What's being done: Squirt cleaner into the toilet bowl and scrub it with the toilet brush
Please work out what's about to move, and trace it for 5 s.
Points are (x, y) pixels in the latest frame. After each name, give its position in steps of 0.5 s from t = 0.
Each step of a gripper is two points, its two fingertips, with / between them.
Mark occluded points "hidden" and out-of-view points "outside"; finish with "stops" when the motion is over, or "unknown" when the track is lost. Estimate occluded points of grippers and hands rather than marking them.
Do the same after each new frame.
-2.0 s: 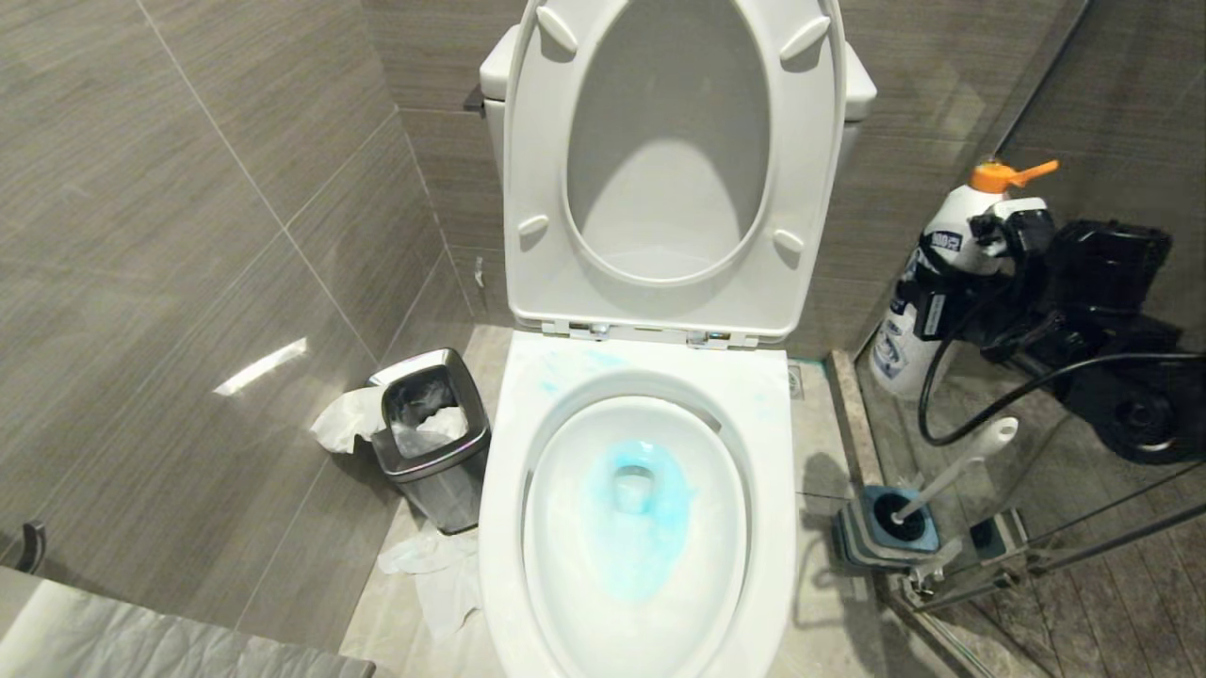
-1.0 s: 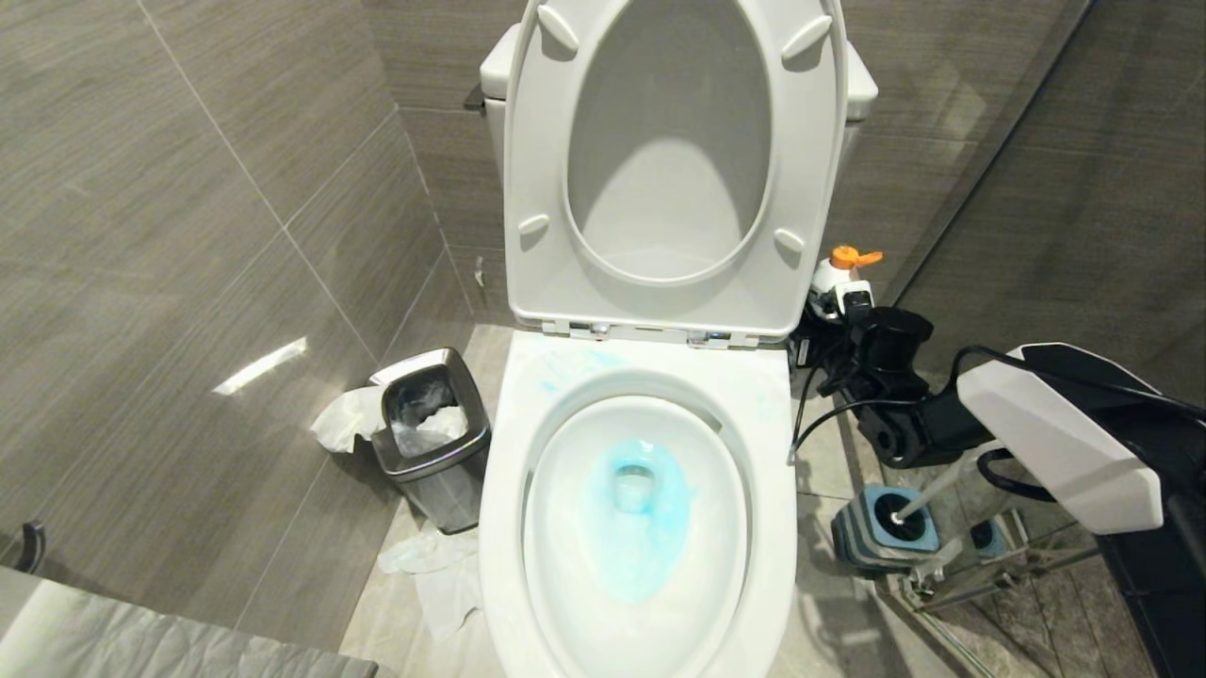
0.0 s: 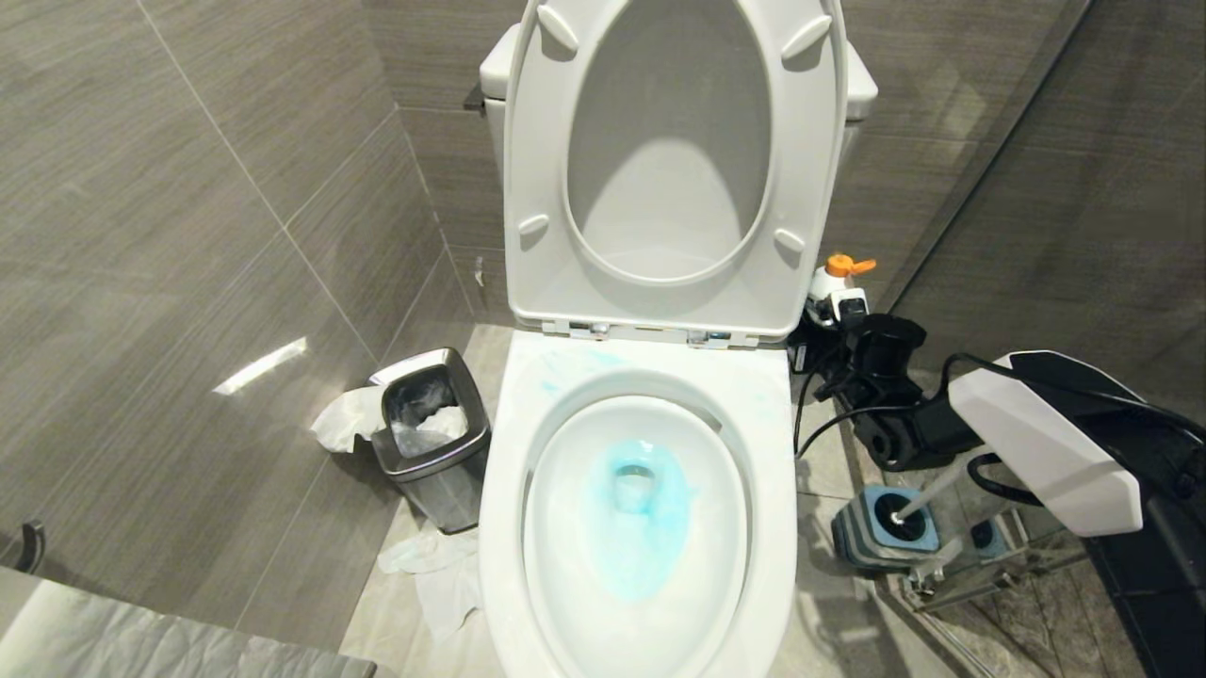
white cleaner bottle with orange nozzle: (822, 328) (844, 326) (854, 331) (847, 331) (835, 328) (830, 323) (833, 313) (835, 294) hidden hidden hidden
toilet brush with white handle: (940, 482) (940, 482) (940, 482) (955, 473) (979, 457) (1008, 441) (1042, 426) (1065, 418) stops
robot's right gripper: (798, 322)/(829, 320) (825, 317)/(857, 316) (839, 322)/(871, 320) (830, 333)/(861, 331) (815, 323)/(846, 321) (809, 319)/(840, 316) (805, 319)/(835, 315) (805, 287)/(836, 283) stops

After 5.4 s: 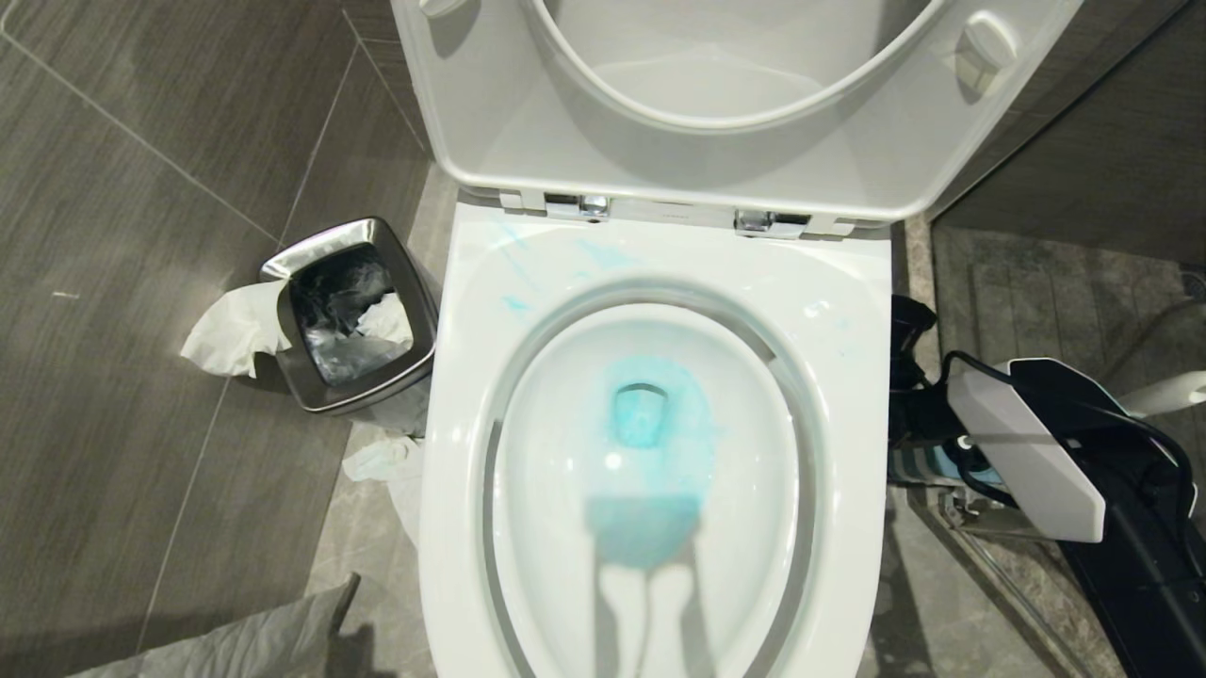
robot's right gripper: (799, 291)/(829, 287) (785, 294)/(833, 287) (785, 293)/(842, 284) (793, 320)/(855, 310) (827, 351)/(898, 340) (875, 421)/(960, 406) (971, 476)/(1039, 467) (1066, 460)/(1068, 460) (1104, 438)/(1107, 437) (1164, 320)/(1167, 320) outside

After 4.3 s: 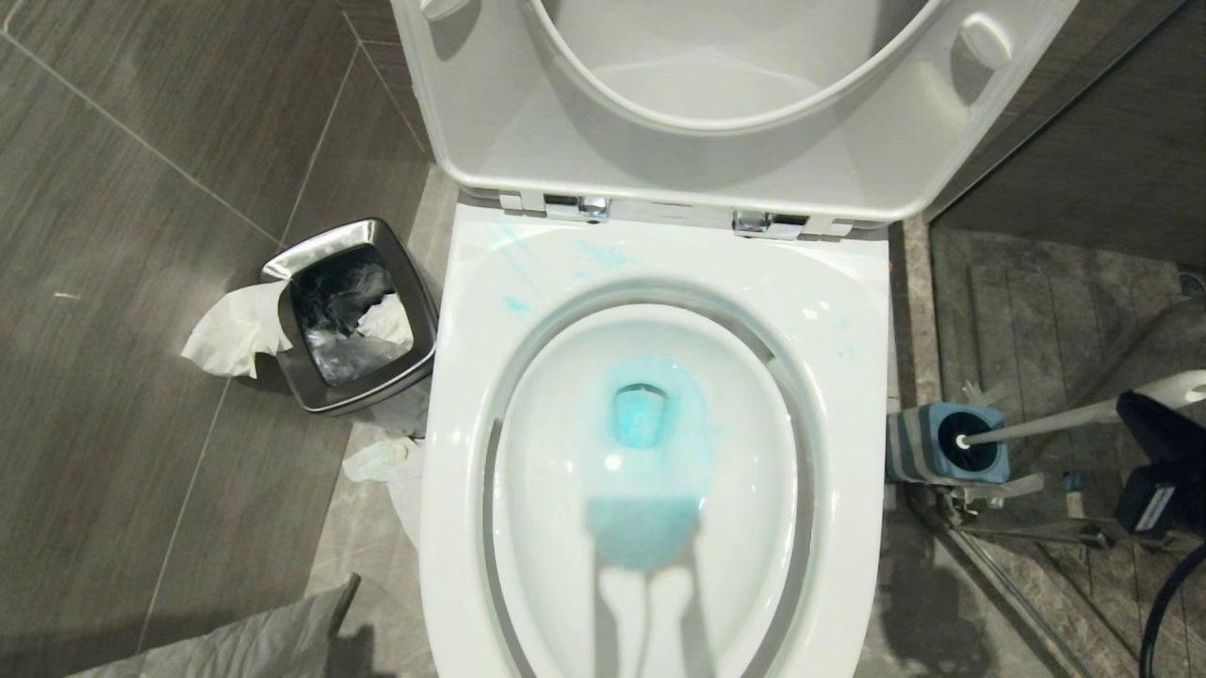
robot's right gripper: (1124, 399)/(1127, 399) outside outside outside outside outside outside outside (1065, 572)/(1183, 576) (1017, 482)/(1127, 487) (1020, 496)/(1133, 502)

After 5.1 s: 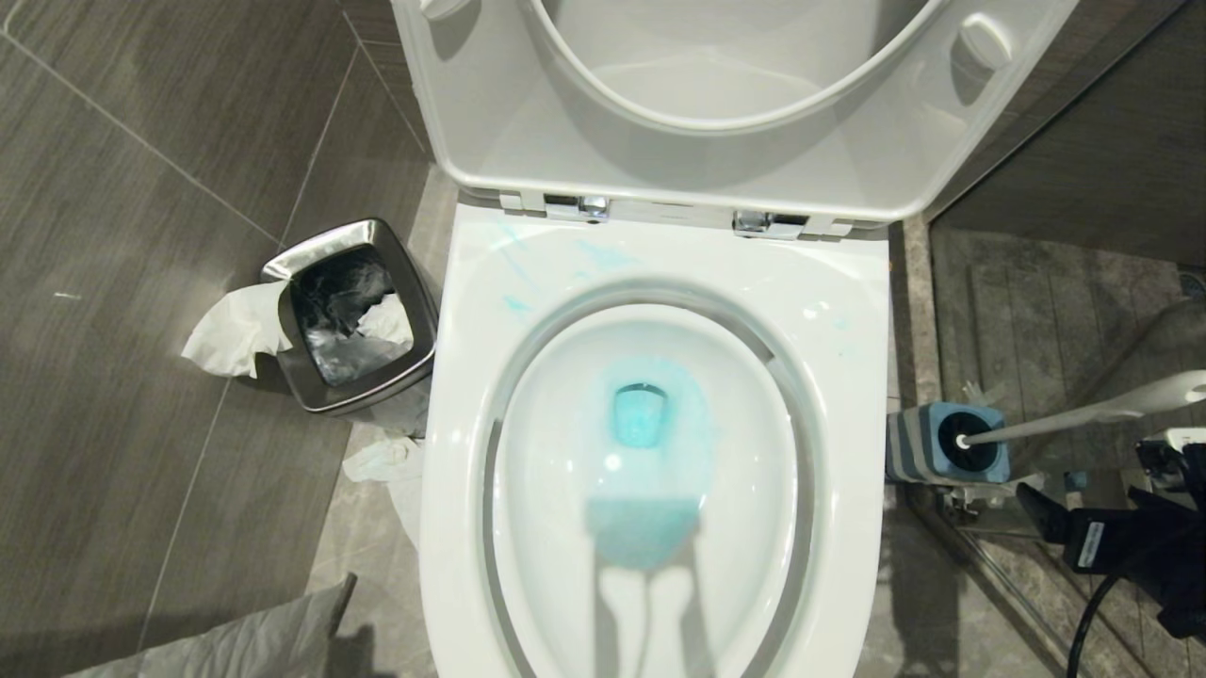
toilet brush with white handle: (1074, 416) (1074, 416) (1074, 416) (1074, 416) (1074, 416) (1065, 408) (1055, 399) (1071, 396) (1093, 397) (1124, 397) (1147, 390)
robot's right gripper: (1023, 495)/(1135, 502) (1040, 468)/(1155, 479) (1033, 437)/(1147, 443) (1022, 416)/(1134, 419) (1014, 404)/(1122, 406) (1027, 402)/(1082, 401) (1045, 402)/(1061, 402) (1059, 402)/(1076, 402) (1099, 377)/(1118, 377) (1162, 374)/(1183, 374) outside

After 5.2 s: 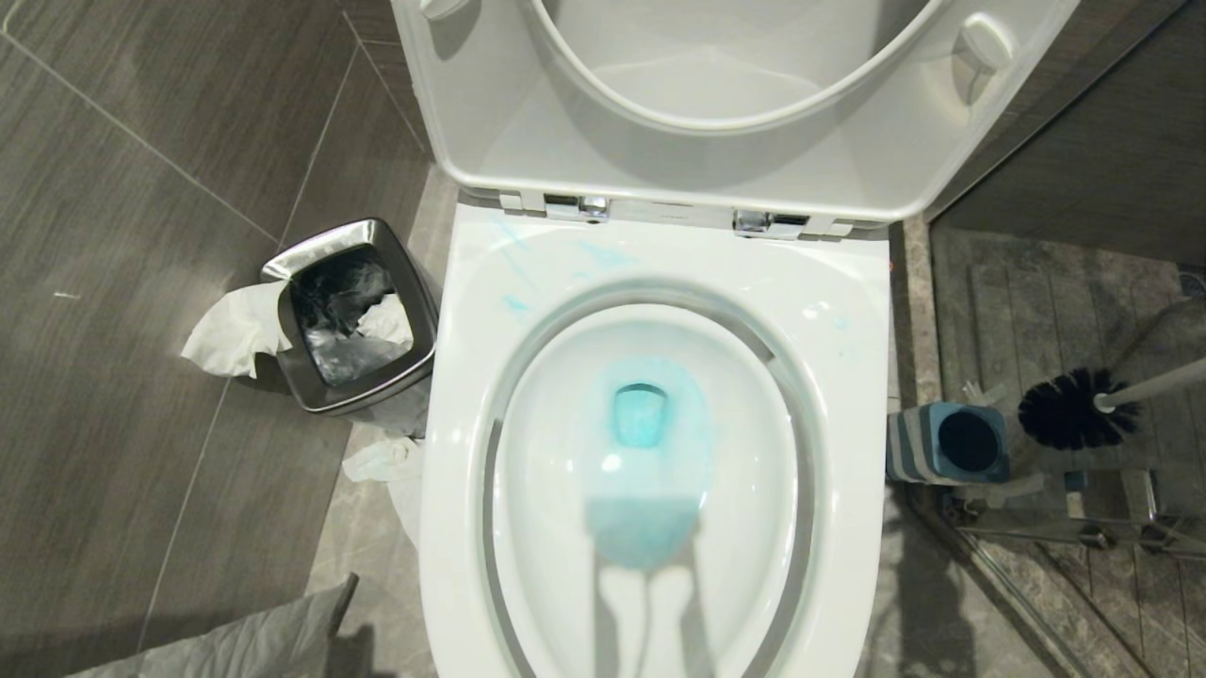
white cleaner bottle with orange nozzle: hidden hidden hidden (824, 332) (805, 366) (791, 395) hidden hidden hidden (782, 411) (782, 411)
toilet brush with white handle: (1153, 386) (1163, 390) (1173, 394) (1181, 395) (1163, 363) (1112, 349) (948, 334) (784, 320) (675, 338) (646, 406) (633, 411)
robot's right gripper: outside outside outside outside outside outside (1059, 192)/(1083, 191) (769, 209)/(789, 206) (656, 338)/(673, 334) (637, 390)/(651, 388) (625, 392)/(637, 391)

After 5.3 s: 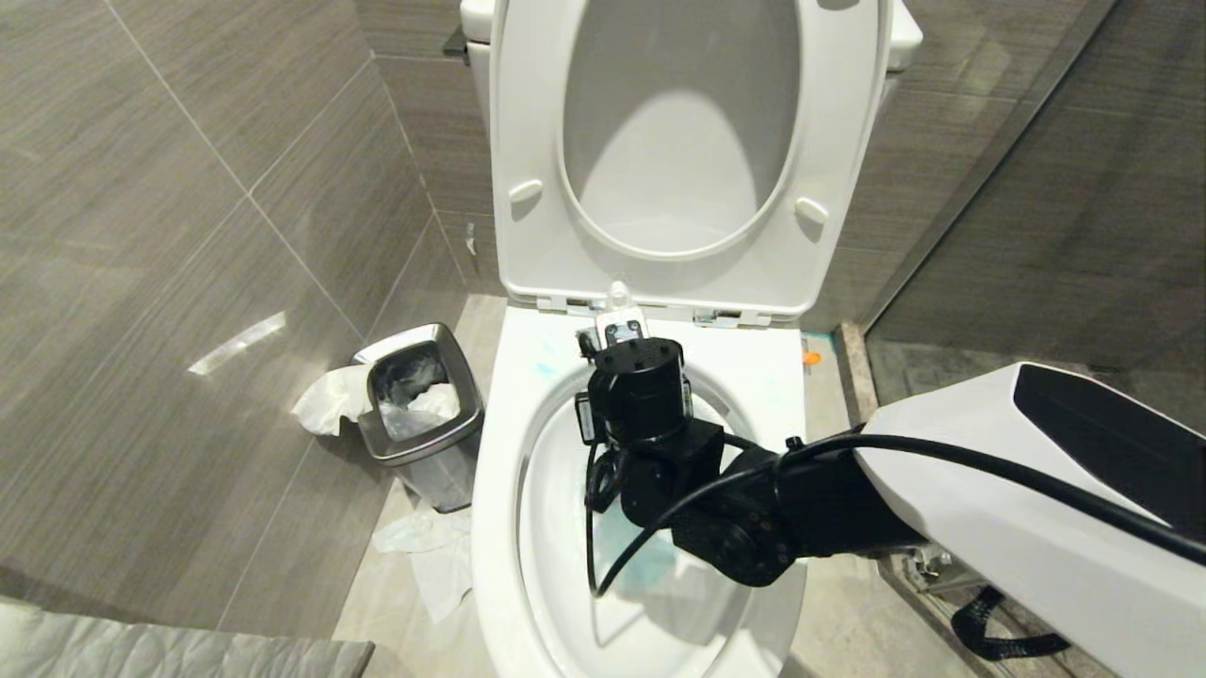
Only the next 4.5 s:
toilet brush with white handle: (627, 405) (635, 396) (635, 424) (639, 419) (665, 379) (653, 384) (627, 406) (616, 380) (609, 335) (555, 380)
robot's right gripper: (618, 374)/(630, 372) (634, 356)/(647, 353) (632, 395)/(644, 392) (633, 404)/(645, 401) (668, 337)/(682, 335) (647, 350)/(661, 348) (618, 390)/(629, 388) (629, 359)/(641, 356) (602, 306)/(615, 304) (530, 344)/(544, 341)

